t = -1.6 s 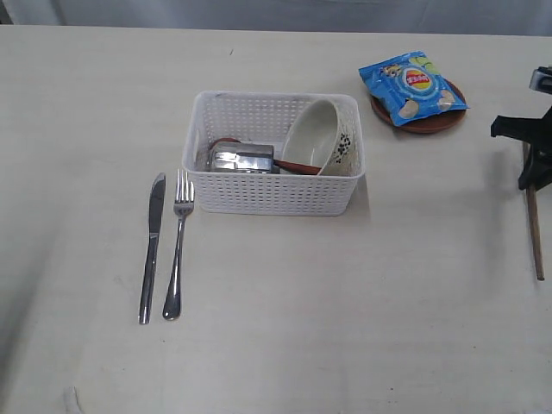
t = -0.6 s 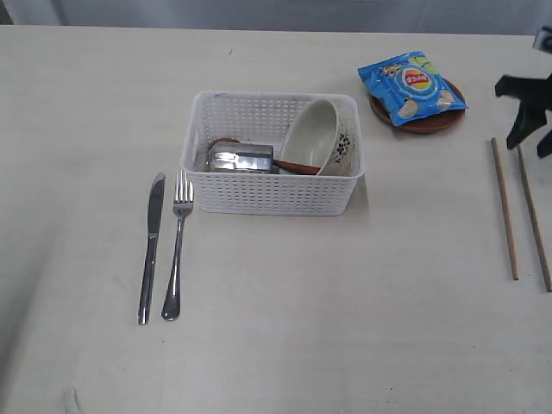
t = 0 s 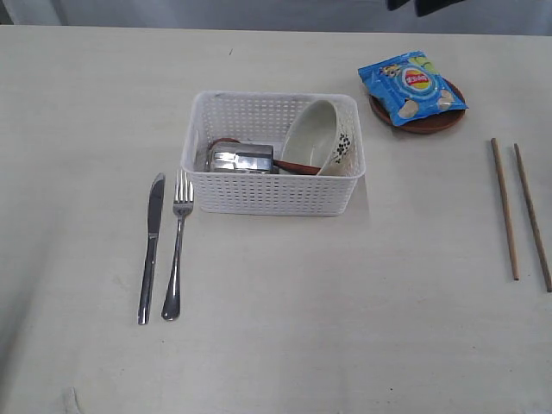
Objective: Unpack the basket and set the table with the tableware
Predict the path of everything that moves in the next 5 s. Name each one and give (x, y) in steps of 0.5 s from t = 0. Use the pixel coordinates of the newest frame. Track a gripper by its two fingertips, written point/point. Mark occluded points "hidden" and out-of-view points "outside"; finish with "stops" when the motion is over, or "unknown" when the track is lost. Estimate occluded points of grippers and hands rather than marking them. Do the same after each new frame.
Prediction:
white ceramic bowl: (318, 143) (318, 143) (318, 143) (318, 143) (310, 124) (322, 44) (316, 124) (293, 255) (285, 267) stops
steel cup: (242, 163) (242, 163) (242, 163) (242, 163) (236, 164) (231, 161) (230, 156) stops
dark red wooden spoon: (266, 160) (266, 160) (266, 160) (266, 160) (262, 147) (273, 146) (282, 150) stops
robot's right gripper: (384, 3)/(413, 10) (327, 40)/(359, 31) (320, 92)/(353, 76) (324, 112)/(358, 97) (337, 120)/(340, 118) outside (362, 148)/(366, 147) (330, 228)/(333, 227) (312, 245)/(316, 243) (298, 220)/(325, 212) (257, 61)/(291, 65)

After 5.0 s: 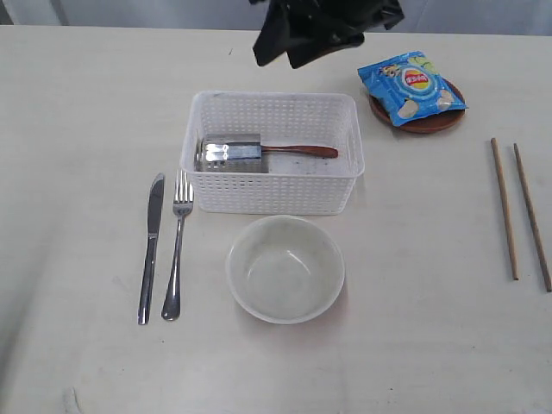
steel cup: (229, 154) (229, 154) (229, 154) (245, 138) (248, 131) (248, 131) (248, 131) (244, 132) (236, 133) stops
dark red wooden spoon: (282, 150) (282, 150) (282, 150) (279, 127) (279, 121) (279, 121) (279, 121) (276, 121) (271, 122) stops
white plastic basket: (273, 153) (273, 153) (273, 153) (286, 130) (287, 124) (287, 124) (287, 124) (284, 126) (278, 128) stops
robot's right gripper: (257, 61)/(291, 65) (254, 94)/(285, 99) (268, 118)/(297, 121) (291, 73)/(319, 75) (301, 36)/(328, 45) (255, 28)/(284, 38) (278, 96)/(307, 99) (252, 128)/(278, 133) (257, 122)/(260, 123) (265, 92)/(265, 92) (263, 99)/(287, 110)

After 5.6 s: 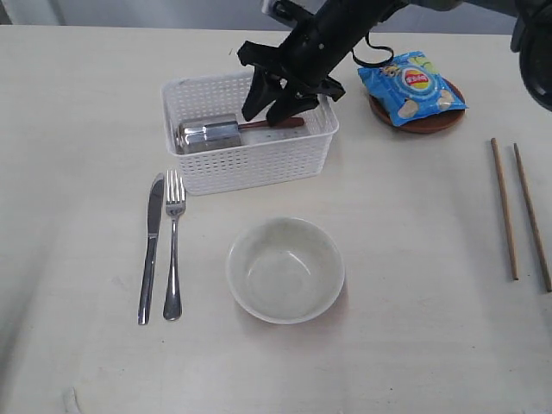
steel cup: (209, 136) (246, 133) (264, 128) (264, 128) (264, 128) (264, 128) (266, 126) (271, 122) (279, 99) (211, 93) (164, 96)
dark red wooden spoon: (249, 126) (275, 122) (292, 119) stops
white plastic basket: (250, 131) (285, 127) (303, 122) stops
robot's right gripper: (243, 116)/(267, 124) (312, 114)/(340, 113) (321, 79)/(351, 78) (261, 91)/(291, 95) (258, 103)/(293, 108) (265, 97)/(296, 109) (254, 106)/(284, 121) (255, 109)/(268, 117) (262, 77)/(265, 79) (205, 49)/(210, 48) (136, 102)/(140, 99)

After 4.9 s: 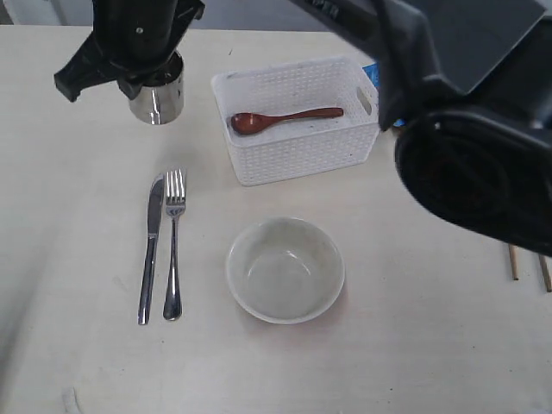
steel cup: (156, 88) (175, 115) (179, 131) (176, 133) stops
dark red wooden spoon: (287, 119) (287, 119) (287, 119) (287, 119) (287, 119) (287, 119) (287, 119) (287, 119) (289, 122) (308, 117) (371, 54)
white plastic basket: (300, 121) (300, 121) (300, 121) (300, 121) (300, 121) (300, 121) (300, 121) (300, 121) (302, 122) (324, 111) (385, 54)
robot's right gripper: (128, 89)/(132, 86) (153, 122)/(157, 119) (156, 140)/(160, 137) (141, 134)/(163, 117) (137, 46)/(141, 43) (195, 203)/(195, 202) (312, 58)/(312, 58) (350, 37)/(372, 29) (353, 92)/(373, 88) (370, 70)/(372, 70) outside

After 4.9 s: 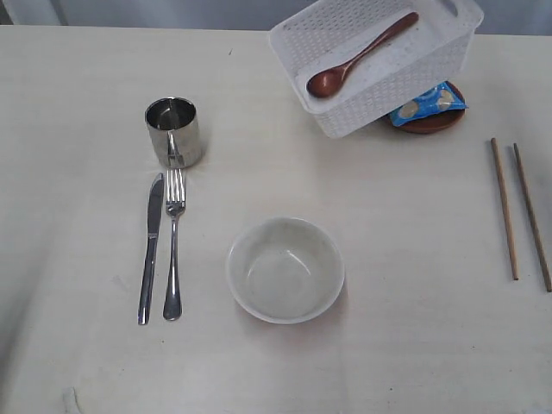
dark red wooden spoon: (362, 55) (407, 49) (388, 80) (390, 76) (392, 72) (416, 80) (459, 84) (477, 48) (467, 13) (497, 56) (485, 118)
white plastic basket: (376, 55) (423, 47) (398, 76) (400, 76) (402, 76) (429, 85) (469, 89) (480, 56) (471, 30) (493, 60) (506, 54)
robot's right gripper: outside outside outside (465, 15)/(468, 12) outside outside (487, 4)/(488, 1) outside outside outside outside

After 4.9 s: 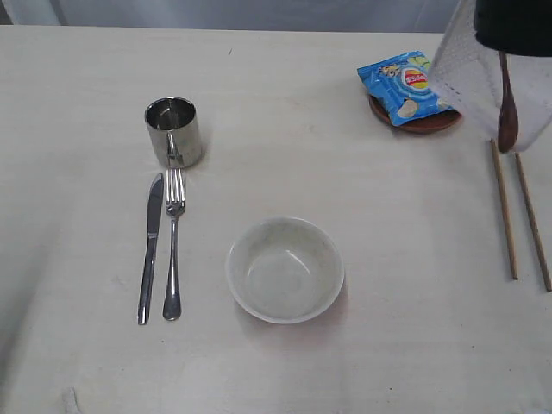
dark red wooden spoon: (506, 85) (398, 248) (398, 279) stops
white plastic basket: (505, 50) (513, 71) (536, 75) (484, 10) (533, 41) (550, 60) (528, 66) (465, 73) (459, 74) (446, 77) (429, 82)
blue chip bag: (412, 87) (412, 87) (412, 87) (412, 87) (412, 87) (412, 87) (390, 86) (323, 84) (288, 87) (273, 88) (273, 88)
brown wooden saucer: (417, 104) (417, 104) (417, 104) (417, 104) (417, 104) (417, 104) (395, 103) (328, 101) (292, 103) (278, 103) (278, 103)
robot's right gripper: outside outside outside outside outside outside outside (495, 60)/(497, 60) (488, 63)/(490, 63) (493, 72)/(495, 73) (481, 70)/(483, 71)

